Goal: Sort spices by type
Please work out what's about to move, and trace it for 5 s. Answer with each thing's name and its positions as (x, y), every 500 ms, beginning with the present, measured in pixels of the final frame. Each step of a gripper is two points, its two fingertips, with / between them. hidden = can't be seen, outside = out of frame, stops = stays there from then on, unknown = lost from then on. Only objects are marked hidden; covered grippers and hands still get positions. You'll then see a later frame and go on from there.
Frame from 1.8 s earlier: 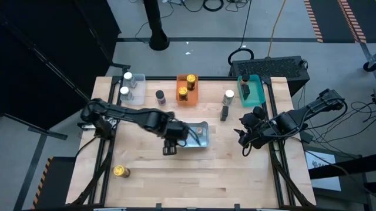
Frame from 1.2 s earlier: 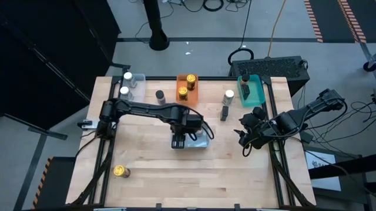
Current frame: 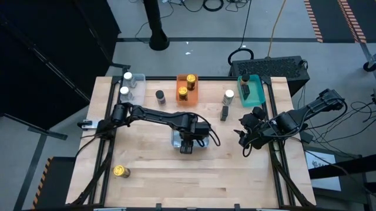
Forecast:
black rectangular spice bottle: (224, 113) (224, 113) (224, 113) (224, 113) (224, 113) (224, 113) (224, 113) (224, 113) (226, 111) (232, 104) (242, 95)
robot's left gripper: (189, 136)/(188, 143) (190, 135)/(189, 144) (191, 125)/(190, 135) (181, 129)/(180, 140) (168, 120)/(169, 132) (165, 125)/(165, 136) (161, 127)/(162, 138) stops
robot's right gripper: (234, 130)/(239, 121) (234, 129)/(239, 120) (234, 127)/(239, 119) (229, 121)/(237, 116) (225, 112)/(233, 109) (222, 111)/(231, 108) (222, 113)/(230, 110) (221, 114)/(227, 112) (221, 115)/(225, 114) (240, 96)/(244, 95) (256, 85)/(260, 85)

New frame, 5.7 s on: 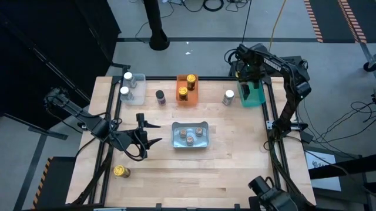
robot's left gripper: (161, 127)/(162, 138) (161, 127)/(162, 138) (161, 127)/(162, 138) (161, 127)/(162, 138) (161, 128)/(163, 139) (169, 146)/(170, 157) (154, 169)/(155, 179) (122, 162)/(123, 173) (119, 164)/(120, 175) (121, 166)/(120, 178) (117, 166)/(116, 177)
robot's right gripper: (254, 82)/(258, 81) (252, 81)/(256, 80) (253, 80)/(258, 79) (246, 74)/(248, 73) (227, 97)/(227, 97) (220, 114)/(220, 114) (220, 121)/(220, 121) (217, 122)/(217, 122) stops

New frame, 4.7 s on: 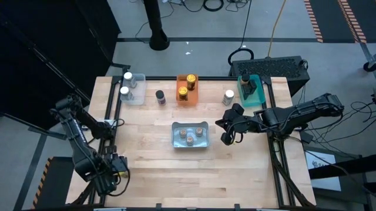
robot's left gripper: (118, 164)/(118, 175) (118, 166)/(116, 178) (115, 168)/(114, 179) (117, 165)/(117, 179) (119, 167)/(120, 181) (120, 164)/(119, 177) (121, 161)/(121, 174) (120, 163)/(119, 176) (120, 164)/(120, 177) (121, 168)/(120, 182) (119, 169)/(120, 183)

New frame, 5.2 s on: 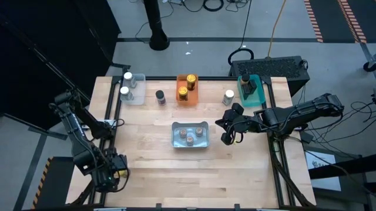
yellow-capped spice jar: (121, 173) (122, 172) (122, 172) (122, 174) (123, 174) (136, 170) (158, 145) (182, 107) (192, 91) (192, 90) (192, 94)
robot's left gripper: (119, 166)/(120, 181) (120, 163)/(120, 178) (120, 163)/(121, 177) (121, 164)/(121, 178) (121, 168)/(122, 178) (129, 169)/(130, 179) (161, 127)/(161, 137) (181, 89)/(182, 99) (187, 85)/(188, 94) (185, 83)/(187, 92) (187, 89)/(188, 97)
robot's right gripper: (216, 122)/(216, 122) (216, 122)/(216, 122) (216, 122)/(216, 122) (216, 122)/(216, 122) (216, 122)/(216, 122) (216, 122)/(216, 122) (223, 123)/(223, 123) stops

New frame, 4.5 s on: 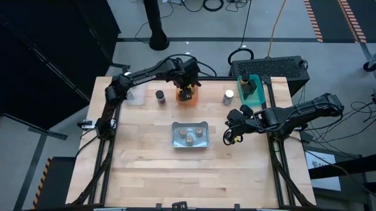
robot's left gripper: (185, 83)/(187, 92) (187, 89)/(188, 97) (189, 88)/(190, 97) (186, 83)/(187, 93) (188, 101)/(188, 112) (167, 123)/(171, 135) (155, 129)/(159, 141) (158, 120)/(161, 131) (165, 100)/(167, 111) (153, 89)/(156, 99) (157, 92)/(158, 102)
robot's right gripper: (226, 123)/(226, 123) (226, 123)/(226, 123) (226, 123)/(226, 123) (225, 122)/(225, 122) (227, 124)/(227, 124) (224, 125)/(224, 125) (223, 124)/(223, 124) (221, 107)/(221, 107) (222, 105)/(222, 105) (221, 107)/(221, 107) (220, 107)/(220, 107)

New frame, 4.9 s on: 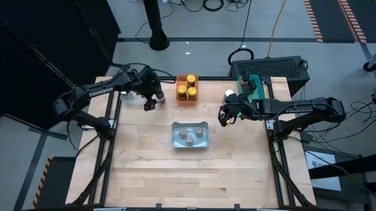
black-capped spice jar with blue label: (160, 97) (160, 97) (161, 97) (162, 98) (167, 103) (173, 108) (183, 115) (192, 121) (199, 127) stops
robot's left gripper: (157, 93)/(157, 102) (160, 88)/(161, 98) (159, 89)/(161, 98) (161, 92)/(162, 100) (161, 95)/(162, 103) (174, 103)/(173, 112) (189, 116)/(187, 126) (196, 120)/(195, 129) (199, 121)/(197, 131) (199, 125)/(198, 135) (200, 124)/(198, 136)
robot's right gripper: (220, 107)/(220, 107) (219, 107)/(219, 107) (219, 107)/(219, 107) (219, 107)/(219, 107) (219, 107)/(219, 107) (214, 105)/(214, 105) (215, 118)/(215, 118) (215, 124)/(215, 122) (206, 137)/(209, 125) (203, 137)/(205, 126) (204, 135)/(204, 129)

